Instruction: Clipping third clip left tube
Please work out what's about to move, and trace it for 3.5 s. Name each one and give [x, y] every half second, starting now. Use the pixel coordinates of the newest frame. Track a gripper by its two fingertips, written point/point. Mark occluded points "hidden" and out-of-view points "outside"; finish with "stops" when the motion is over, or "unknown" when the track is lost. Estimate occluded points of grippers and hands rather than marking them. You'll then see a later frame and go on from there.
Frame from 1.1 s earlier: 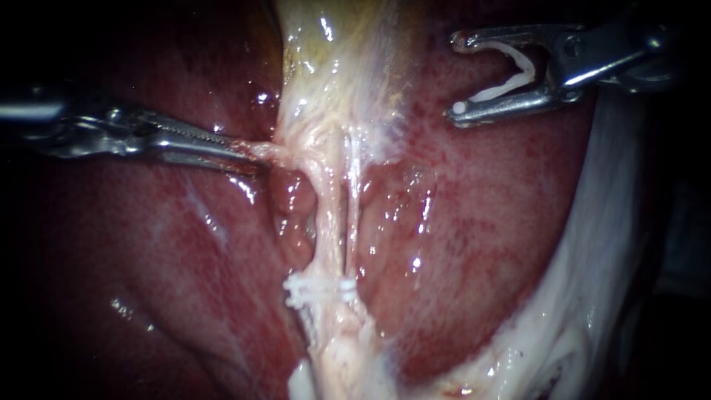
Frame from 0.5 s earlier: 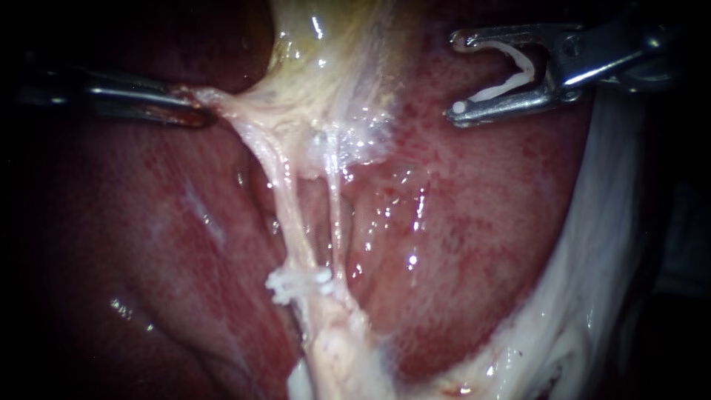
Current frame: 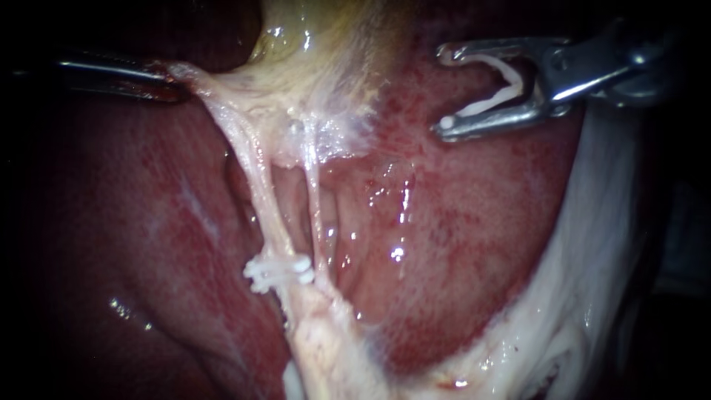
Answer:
white surgical clip: [484, 89] [377, 200] [335, 231] [319, 233] [300, 230] [274, 223] [261, 216] [259, 204]
right gripper: [438, 53]/[434, 131] [339, 168]/[328, 239] [301, 204]/[290, 267] [288, 211]/[274, 266] [268, 211]/[254, 262] [236, 205]/[224, 256] [219, 203]/[211, 242] [214, 202]/[211, 216]

